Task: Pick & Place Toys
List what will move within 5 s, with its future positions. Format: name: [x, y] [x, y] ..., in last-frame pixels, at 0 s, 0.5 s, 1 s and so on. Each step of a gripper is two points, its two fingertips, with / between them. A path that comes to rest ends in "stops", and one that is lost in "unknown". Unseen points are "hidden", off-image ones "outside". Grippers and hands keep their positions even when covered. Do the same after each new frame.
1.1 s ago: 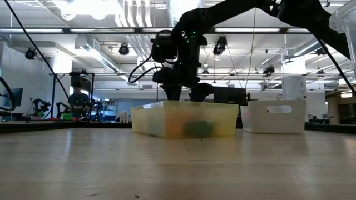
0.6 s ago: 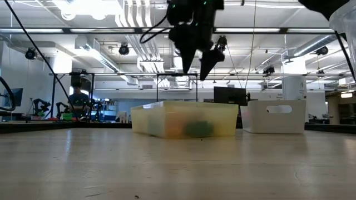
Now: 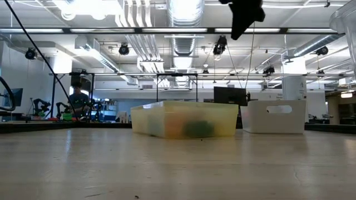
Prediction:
robot's left gripper: outside outside outside [104, 12]/outside [103, 37]/[89, 13] [101, 44]/[84, 21] [101, 49]/[84, 30] [90, 93]/[71, 87] stops
robot's right gripper: [232, 39]/[234, 41] [263, 35]/[263, 36] outside/[266, 8] outside/[274, 8] [294, 13]/[280, 28] [303, 23]/[288, 37] [297, 42]/[283, 53] stops

